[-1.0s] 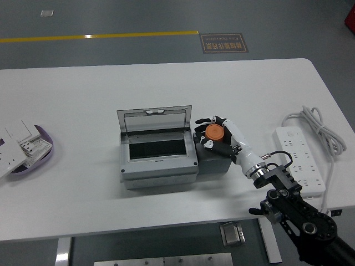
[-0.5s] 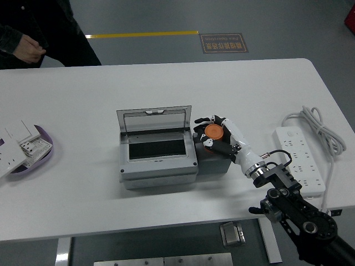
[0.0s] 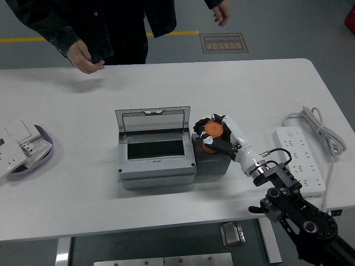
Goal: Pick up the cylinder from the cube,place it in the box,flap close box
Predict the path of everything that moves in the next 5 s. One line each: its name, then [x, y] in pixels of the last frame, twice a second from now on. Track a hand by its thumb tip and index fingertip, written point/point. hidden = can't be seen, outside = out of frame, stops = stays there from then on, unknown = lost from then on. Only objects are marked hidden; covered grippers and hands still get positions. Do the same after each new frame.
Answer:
orange cylinder: [212, 137] [199, 124] [160, 125] [157, 133] [160, 141] [163, 146] [167, 149] [162, 147] stops
transparent hinged box lid: [154, 120] [154, 120] [154, 119] [154, 119] [154, 119] [154, 119] [154, 119] [154, 119] [153, 120] [153, 125] [154, 134]
white and black robot hand: [201, 134]/[196, 124] [185, 126]/[177, 115] [141, 126]/[135, 119] [139, 139]/[134, 124] [142, 146]/[137, 132] [142, 151]/[136, 137] [135, 150]/[131, 131] [135, 117]/[135, 96] [154, 110]/[155, 92] [157, 124]/[156, 108] [157, 132]/[155, 115]
human hand on the left: [90, 59]/[104, 68] [126, 102]/[114, 132] [132, 105]/[118, 136] [131, 105]/[118, 136] [129, 104]/[118, 136] [129, 104]/[118, 136] [130, 104]/[118, 136] [130, 104]/[118, 136] [130, 104]/[118, 137] [130, 105]/[118, 137] [126, 101]/[112, 130]
human hand on the right: [216, 21]/[221, 25] [175, 101]/[197, 114] [177, 105]/[195, 126] [177, 105]/[191, 129] [179, 104]/[190, 131] [179, 104]/[190, 131] [180, 104]/[190, 131] [181, 104]/[191, 131] [181, 104]/[191, 131] [182, 105]/[193, 131] [184, 104]/[195, 126]

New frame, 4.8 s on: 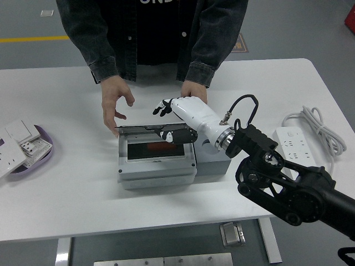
transparent hinged box lid: [154, 130] [155, 139] [157, 146] stops
white and black robot hand: [155, 131]/[153, 114] [160, 134]/[159, 117] [178, 130]/[175, 112] [241, 102]/[236, 81] [281, 101]/[277, 79] [291, 107]/[287, 85] [287, 109]/[283, 89] [271, 112]/[265, 92] [251, 114]/[244, 93] [248, 114]/[241, 92] [250, 109]/[245, 85]
human hand on the left: [131, 105]/[118, 137] [120, 94]/[103, 120] [97, 80]/[78, 98] [43, 59]/[29, 62] outside outside outside outside outside outside outside
human hand on the right: [184, 105]/[194, 130] [184, 102]/[196, 121] [185, 100]/[197, 114] outside outside outside outside outside outside outside outside

